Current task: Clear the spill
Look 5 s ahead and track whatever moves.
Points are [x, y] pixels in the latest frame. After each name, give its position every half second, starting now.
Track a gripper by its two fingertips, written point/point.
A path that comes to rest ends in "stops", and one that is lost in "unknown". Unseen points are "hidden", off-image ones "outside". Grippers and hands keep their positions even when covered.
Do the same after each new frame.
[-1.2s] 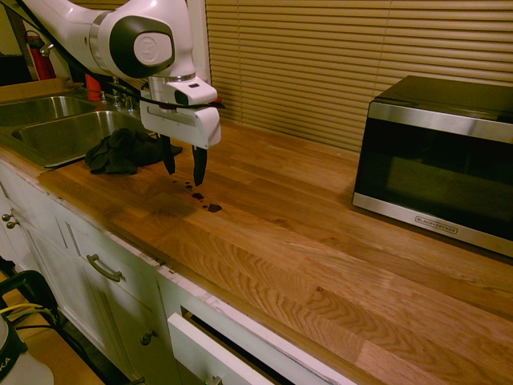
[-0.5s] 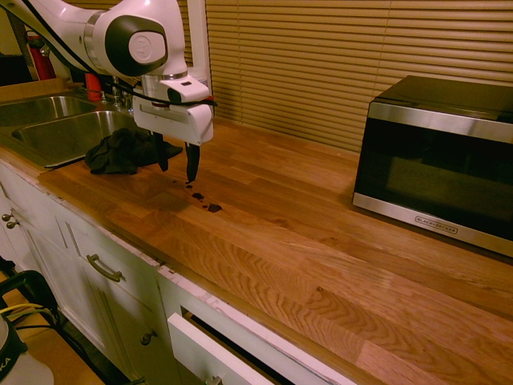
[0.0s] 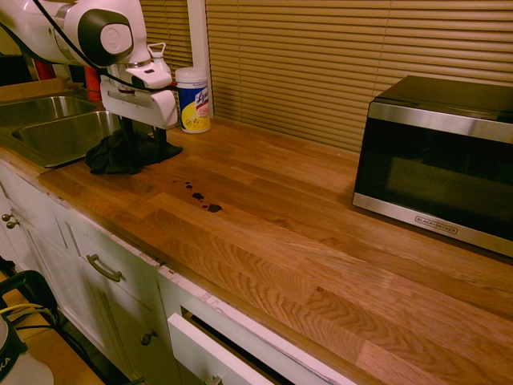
dark cloth: [129, 152] [129, 152] [129, 152] [129, 152] [129, 152] [131, 152] [139, 154] [157, 159] [175, 168] [199, 181] [225, 197]
robot gripper: [134, 153]/[161, 162] [119, 136]/[145, 145] [113, 135]/[137, 144] [110, 136]/[132, 145] [111, 144]/[132, 153] [119, 148]/[129, 152] [133, 148]/[140, 151] [150, 151]/[158, 155] [169, 158]/[177, 162] [193, 171]/[203, 176] [222, 188]/[233, 194]

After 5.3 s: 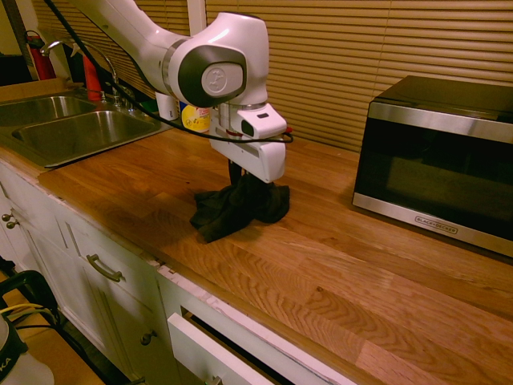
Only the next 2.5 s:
dark cloth: [239, 205] [233, 201] [181, 181] [148, 165] [135, 154] [133, 152]
robot gripper: [237, 197]/[248, 203] [224, 190]/[235, 195] [165, 170]/[174, 174] [132, 154]/[140, 157] [119, 145]/[127, 148] [115, 144]/[128, 148]

